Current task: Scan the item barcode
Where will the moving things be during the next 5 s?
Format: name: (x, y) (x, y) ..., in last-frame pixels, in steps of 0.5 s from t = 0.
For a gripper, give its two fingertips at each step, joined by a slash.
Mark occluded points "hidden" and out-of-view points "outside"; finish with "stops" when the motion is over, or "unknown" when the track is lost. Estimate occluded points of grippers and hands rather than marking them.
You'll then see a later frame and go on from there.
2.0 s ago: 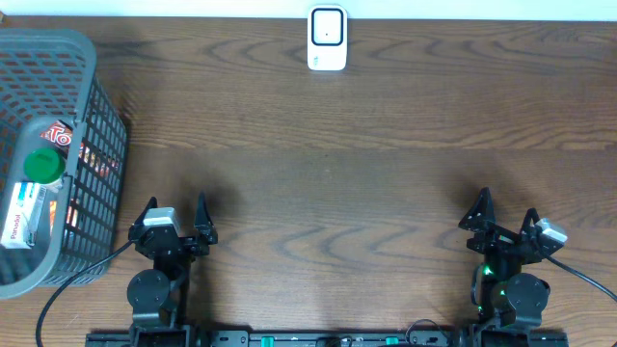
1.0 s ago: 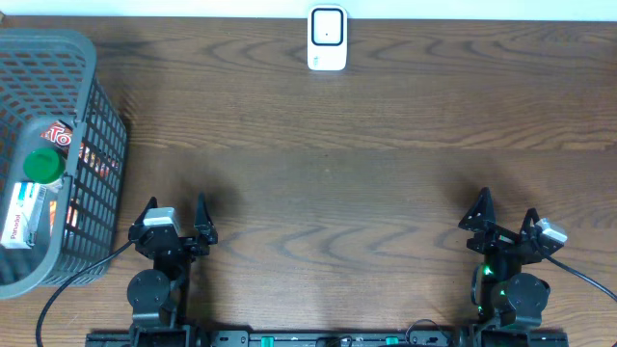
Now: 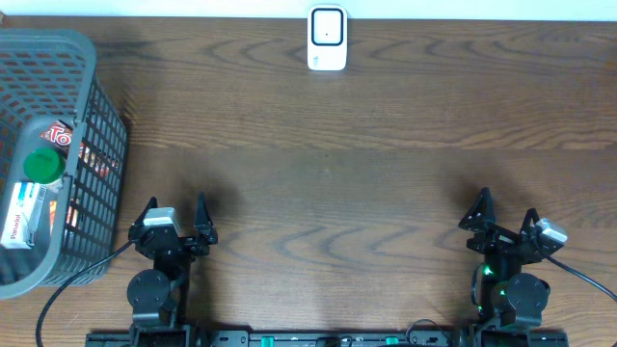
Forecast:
robot's left gripper: (155, 200)/(199, 197) (201, 198)/(241, 212) (206, 167)/(246, 185) (213, 170)/(255, 174) (188, 133)/(237, 137) (48, 128)/(117, 97) outside/(4, 76) outside/(10, 103) (13, 180)/(37, 135) (26, 186)/(50, 145) (26, 181)/(49, 140)

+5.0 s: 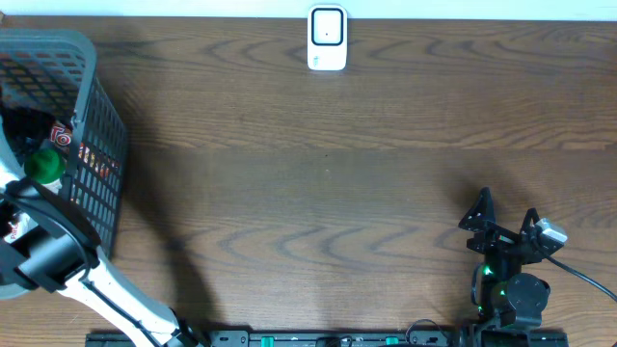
white jar with green lid: (44, 169) (46, 168) (47, 165) (25, 142) (53, 79) (238, 75) (334, 131) (326, 150) (332, 169) (335, 177) (335, 177)
robot's left gripper: (26, 181)/(49, 140) (44, 190)/(67, 152) (55, 188)/(70, 163) (42, 179)/(58, 153) (11, 97)/(22, 57) (236, 70)/(266, 49) (315, 131)/(347, 128) (304, 158)/(331, 150) (330, 178)/(358, 173) (316, 188)/(353, 180) (297, 133)/(347, 121)

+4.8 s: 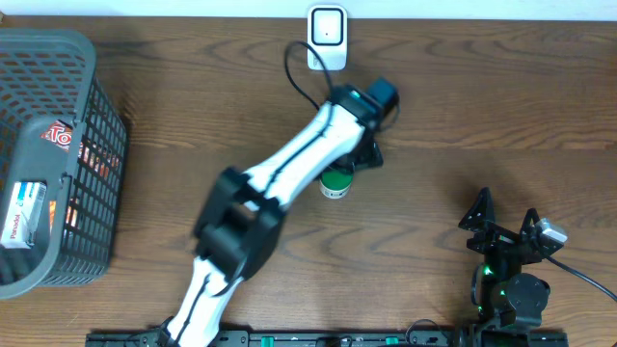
small orange packet: (64, 215) (64, 215) (64, 215) (64, 215) (64, 215) (61, 206) (57, 192) (53, 177) hidden (224, 134) (238, 169)
robot's left gripper: (317, 173)/(361, 165) (151, 88)/(206, 58) outside (31, 227)/(37, 175) (40, 234)/(34, 187) (52, 236)/(47, 192) (63, 234)/(61, 200) (67, 209)/(67, 183) outside (173, 106)/(201, 84) (217, 168)/(240, 151)

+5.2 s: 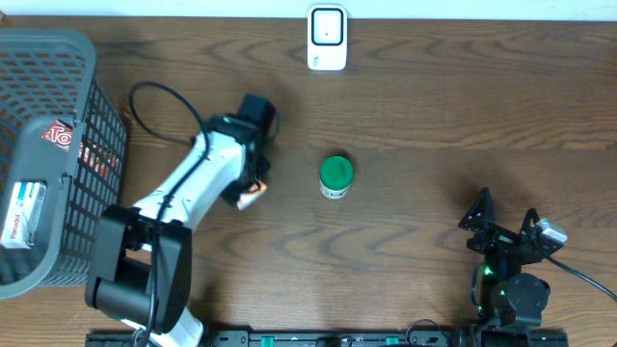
small orange packet: (248, 192) (260, 205) (260, 205) (260, 205) (260, 205) (275, 204) (294, 177) stops
robot's left gripper: (227, 193)/(248, 174) (249, 224)/(264, 186) (254, 210)/(271, 169) (226, 190)/(227, 189) (229, 207)/(230, 205) (258, 215)/(260, 213) (287, 195)/(289, 192) (256, 155)/(275, 141) (85, 162)/(110, 118) outside (18, 179)/(30, 134)

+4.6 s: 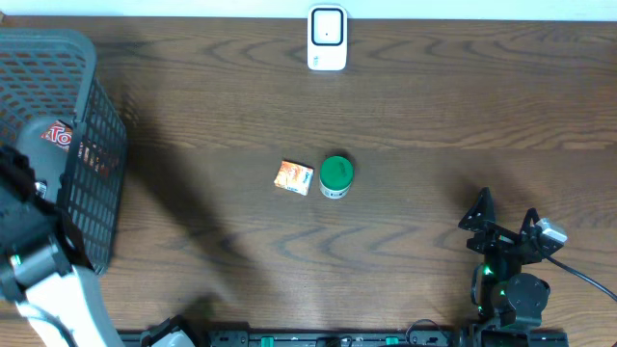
red Top candy bar: (80, 150) (80, 150) (80, 150) (80, 151) (76, 151) (58, 145) (50, 66) (172, 119) (294, 173) (371, 217) (380, 246)
robot's left gripper: outside (20, 172)/(35, 128) (56, 175)/(79, 138) (69, 181)/(94, 144) (89, 165)/(97, 155) (67, 159)/(68, 157) (80, 90)/(82, 89) (285, 191)/(287, 192) (362, 205)/(362, 206) (357, 218)/(372, 196) (373, 180)/(385, 167)

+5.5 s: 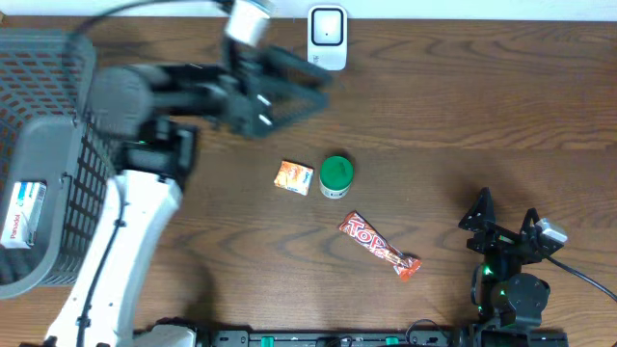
robot's left gripper: (327, 69)/(323, 92) (132, 11)/outside (53, 88)/(44, 46) (6, 169)/(17, 117) outside/(5, 149) outside/(33, 172) (0, 214)/(50, 193) (2, 219)/(51, 200) (14, 218)/(60, 202) (22, 208)/(53, 197) (30, 207)/(51, 197)

